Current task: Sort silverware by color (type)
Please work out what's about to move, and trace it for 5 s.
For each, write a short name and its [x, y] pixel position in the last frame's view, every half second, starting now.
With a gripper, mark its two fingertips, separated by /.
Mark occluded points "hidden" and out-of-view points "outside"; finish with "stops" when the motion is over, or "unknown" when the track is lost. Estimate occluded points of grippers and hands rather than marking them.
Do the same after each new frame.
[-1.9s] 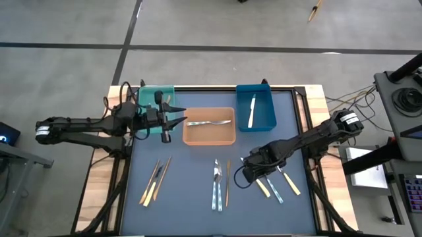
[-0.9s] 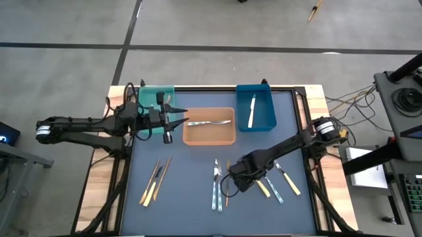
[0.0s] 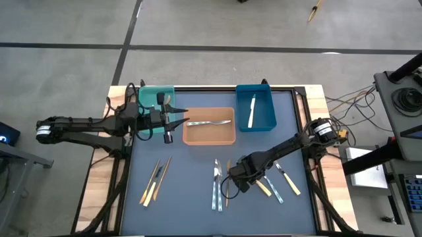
cream-handled knife: [255, 177] [253, 177] [250, 174] [238, 164] [224, 150] [213, 124] [222, 112] [236, 103] [250, 95] [255, 98] [256, 103]
robot's right gripper: [252, 179]/[253, 178] [251, 178]/[251, 177] [249, 175]/[250, 175] [238, 165]/[238, 164] [224, 151]/[224, 151] [208, 120]/[208, 119] [220, 84]/[220, 84] [241, 79]/[241, 79] [252, 89]/[252, 89] [253, 94]/[253, 94] [257, 100]/[257, 100]

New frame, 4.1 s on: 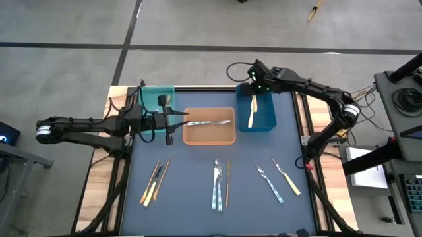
cream-handled knife: [253, 93] [255, 99] [257, 104] [257, 107] [257, 109] [256, 109] [256, 109] [256, 109] [256, 109] stops
robot's right gripper: [253, 90]/[253, 90] [253, 95]/[253, 95] [257, 101]/[258, 101] [256, 104]/[257, 104] [256, 106]/[257, 106] [255, 105]/[255, 105] [255, 105]/[256, 105] [255, 105]/[256, 105] [255, 105]/[256, 105] [254, 105]/[256, 104] [254, 100]/[254, 99]

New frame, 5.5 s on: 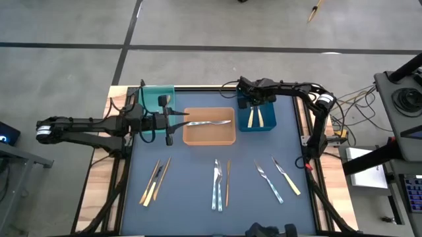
robot's left gripper: [189, 115]/[190, 121] [189, 115]/[190, 121] [189, 115]/[190, 121] [190, 115]/[190, 121] [189, 131]/[189, 136] [186, 152]/[186, 155] [169, 170]/[171, 172] [165, 172]/[167, 174] [165, 168]/[167, 171] stops
robot's right gripper: [255, 102]/[255, 102] [257, 104]/[257, 104] [256, 102]/[256, 102] [248, 103]/[248, 103] [235, 121]/[235, 121] [235, 125]/[235, 125] stops

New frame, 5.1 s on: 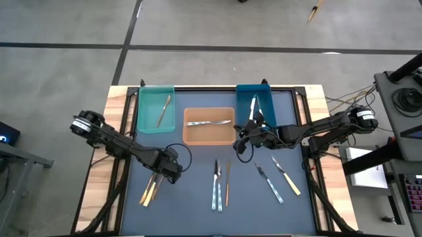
copper knife: [162, 179] [164, 179] [164, 179] [164, 179] [165, 179] [166, 179] [170, 176] [179, 171] [200, 168] [210, 166] [213, 164]
robot's left gripper: [166, 166]/[169, 169] [170, 168]/[173, 171] [172, 167]/[174, 169] [173, 167]/[175, 169] [173, 167]/[175, 169] [175, 169]/[175, 169] [180, 165]/[180, 165] [193, 161]/[193, 161] [205, 162]/[205, 162] [209, 157]/[209, 157] [213, 156]/[213, 156]
robot's right gripper: [233, 127]/[234, 127] [233, 127]/[234, 127] [233, 128]/[233, 128] [233, 128]/[233, 128] [233, 128]/[233, 128] [233, 128]/[233, 128] [231, 134]/[231, 134] [228, 146]/[228, 146] [227, 158]/[227, 158] [221, 165]/[222, 160] [216, 163]/[218, 157]

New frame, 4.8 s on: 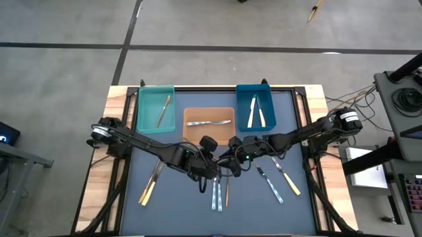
copper knife: [213, 164] [214, 163] [213, 162] [211, 159] [204, 149] [201, 140] [203, 134] [204, 127] [204, 129] [203, 133] [203, 135]
robot's left gripper: [212, 156]/[212, 156] [215, 156]/[215, 156] [215, 156]/[215, 156] [215, 155]/[215, 156] [216, 147]/[213, 154] [200, 136]/[200, 145] [186, 126]/[187, 136] [186, 130]/[187, 139] [201, 131]/[202, 141] [211, 132]/[212, 142] [211, 134]/[211, 138]
robot's right gripper: [217, 164]/[219, 158] [216, 161]/[217, 156] [216, 160]/[217, 156] [216, 158]/[216, 158] [216, 156]/[216, 155] [214, 150]/[214, 150] [217, 138]/[217, 138] [217, 137]/[217, 137] [216, 142]/[216, 142] stops

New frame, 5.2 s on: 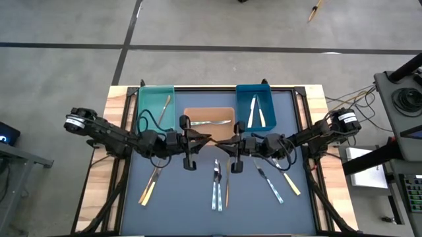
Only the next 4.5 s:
copper knife: [203, 135] [201, 133] [191, 125] [175, 110] [162, 100] [158, 103] [155, 106] stops
robot's left gripper: [211, 136]/[211, 136] [210, 133]/[210, 133] [196, 125]/[196, 125] [172, 106]/[172, 106] [162, 99]/[162, 99] [160, 96]/[160, 96] [156, 105]/[157, 105] stops
robot's right gripper: [215, 144]/[215, 143] [214, 144]/[215, 139] [214, 140]/[215, 136] [216, 135]/[218, 131] [223, 122]/[225, 118] [235, 104]/[237, 101] [241, 95]/[244, 93] [241, 95]/[244, 93] [239, 89]/[241, 86] [239, 88]/[242, 85]

